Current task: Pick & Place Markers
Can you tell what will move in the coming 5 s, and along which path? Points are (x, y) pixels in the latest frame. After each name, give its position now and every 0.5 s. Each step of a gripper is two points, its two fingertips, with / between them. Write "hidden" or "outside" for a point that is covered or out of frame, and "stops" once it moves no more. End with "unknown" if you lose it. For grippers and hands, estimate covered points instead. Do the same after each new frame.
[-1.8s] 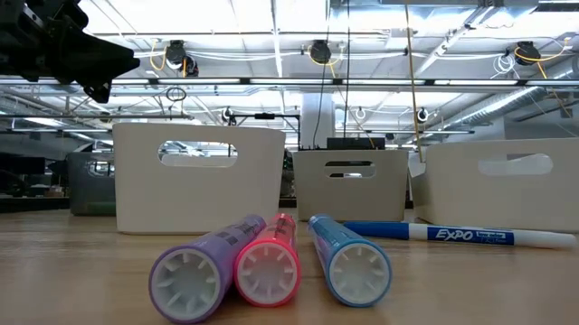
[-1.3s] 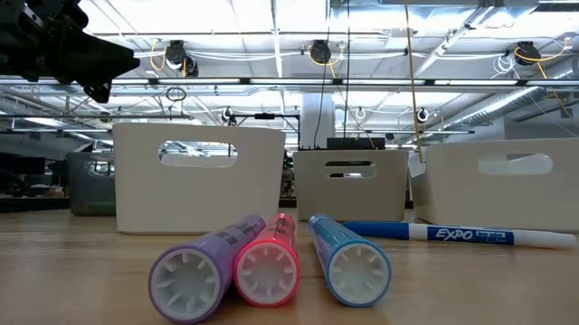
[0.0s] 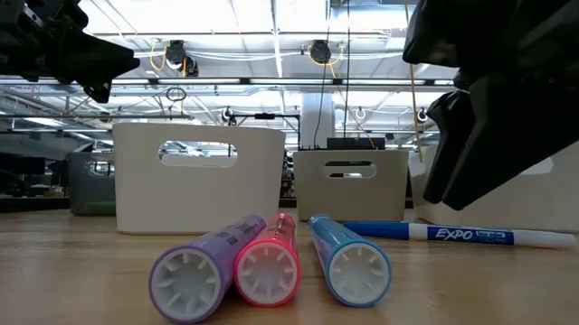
purple highlighter: (206, 265) (206, 265) (206, 265) (206, 265) (206, 265) (206, 265) (191, 266) (129, 268) (112, 268) (102, 267) (102, 267)
pink highlighter: (271, 259) (271, 259) (271, 259) (271, 259) (271, 259) (271, 259) (259, 259) (218, 261) (241, 261) (256, 261) (249, 261)
light blue highlighter: (349, 259) (349, 259) (352, 259) (352, 259) (352, 259) (352, 259) (360, 259) (389, 260) (369, 260) (356, 260) (354, 257)
blue Expo marker: (459, 235) (459, 235) (459, 235) (459, 235) (458, 233) (461, 229) (356, 130) (315, 247) (312, 247) (309, 247) (302, 247)
robot's right gripper: (431, 231)/(419, 223) (416, 93)/(404, 108) (462, 220)/(438, 211) (417, 232)/(406, 220) (428, 271)/(420, 258) (424, 260)/(422, 257) (346, 40)/(346, 40) outside (309, 23)/(309, 44) (294, 31)/(288, 63) (321, 244)/(285, 212)

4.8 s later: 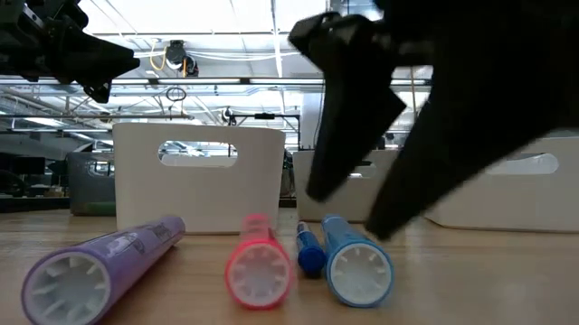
purple highlighter: (102, 267) (102, 267) (88, 266) (54, 259) (39, 254) (56, 260) (57, 260) (43, 255) (42, 255) (51, 258) (42, 254)
pink highlighter: (258, 261) (236, 261) (204, 260) (202, 260) (232, 261) (204, 260) (215, 261) (221, 261) (221, 261) (225, 261) (229, 261)
light blue highlighter: (355, 260) (354, 252) (384, 241) (405, 149) (354, 21) (322, 13) (312, 22) (308, 30) (308, 30) (282, 44) (217, 80)
blue Expo marker: (309, 247) (291, 246) (275, 244) (284, 243) (334, 247) (399, 250) (462, 251) (513, 250) (544, 244) (565, 239) (572, 236)
robot's left gripper: (139, 63)/(133, 56) (139, 63)/(133, 56) (139, 63)/(133, 56) (139, 61)/(133, 53) (131, 7)/outside (150, 33)/(146, 24) (200, 65)/(199, 45) outside outside outside (238, 51)/(240, 44)
robot's right gripper: (316, 227)/(282, 196) (345, 278)/(311, 252) (391, 319)/(370, 301) (355, 145)/(350, 145) outside outside (297, 12)/(297, 15) (294, 13)/(294, 16) (294, 11)/(294, 14) (293, 14)/(294, 21) (319, 51)/(321, 66)

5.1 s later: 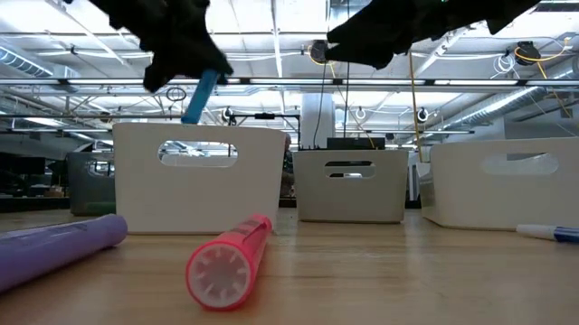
blue Expo marker: (574, 235) (571, 231) (572, 231) (575, 232) (575, 232) (573, 235) (571, 234) (486, 110) (361, 72) hidden hidden
white plastic bin: (508, 185) (508, 185) (508, 185) (508, 185) (508, 185) (508, 185) (508, 185) (500, 185) (495, 185) stops
robot's left gripper: (227, 78)/(230, 72) (230, 129)/(243, 107) (266, 92)/(273, 66) (294, 3)/outside outside outside outside outside outside outside outside
robot's right gripper: (321, 41)/(322, 57) (324, 43)/(324, 57) (391, 40)/(373, 54) outside outside outside outside (509, 105)/(507, 109) (307, 69)/(308, 71) (340, 137)/(342, 138) (339, 137)/(350, 141)

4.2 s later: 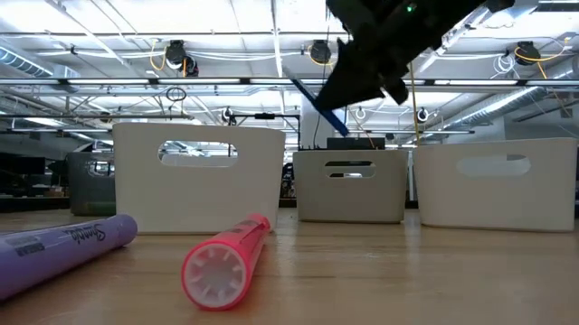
purple highlighter: (45, 256) (45, 256) (45, 256) (45, 256) (45, 256) (45, 256) (45, 256) (41, 254) (61, 231) (68, 190) hidden
robot's left gripper: outside outside outside outside outside (71, 161)/(154, 124) (11, 215)/(99, 212) outside/(24, 308) outside/(2, 300) (15, 97)/(25, 85) (212, 16)/(221, 7)
robot's right gripper: (307, 104)/(309, 105) (344, 142)/(349, 143) (323, 120)/(335, 127) outside outside outside outside outside outside stops

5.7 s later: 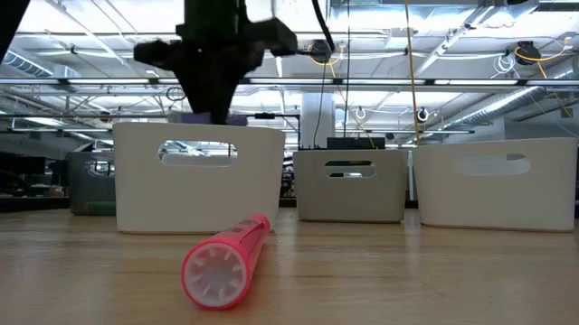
pink highlighter: (227, 261) (227, 261) (227, 261) (227, 261) (227, 261) (206, 259) (185, 249) (224, 94) (232, 35) (209, 110) (210, 145)
robot's left gripper: (199, 126)/(207, 126) (182, 130)/(211, 131) (216, 90)/(250, 55) (210, 116)/(265, 60) (189, 275)/(249, 272) (153, 300)/(194, 303) (172, 266)/(187, 265) (242, 14)/outside (205, 55)/(213, 50) (205, 120)/(213, 120) (206, 147)/(223, 146)

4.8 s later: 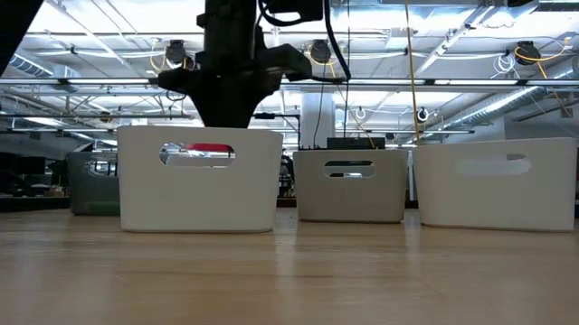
robot's left gripper: (210, 150)/(220, 151) (198, 143)/(221, 139) (225, 40)/(233, 21) outside (195, 96)/(180, 88) (142, 60)/(125, 47) (126, 72)/(108, 61) (127, 72)/(108, 60) (127, 71)/(110, 59) (129, 72)/(112, 60) (127, 80)/(110, 68)
robot's right gripper: outside outside outside outside outside outside (514, 7)/(501, 20) outside outside (490, 6)/(476, 16) (476, 57)/(463, 62)

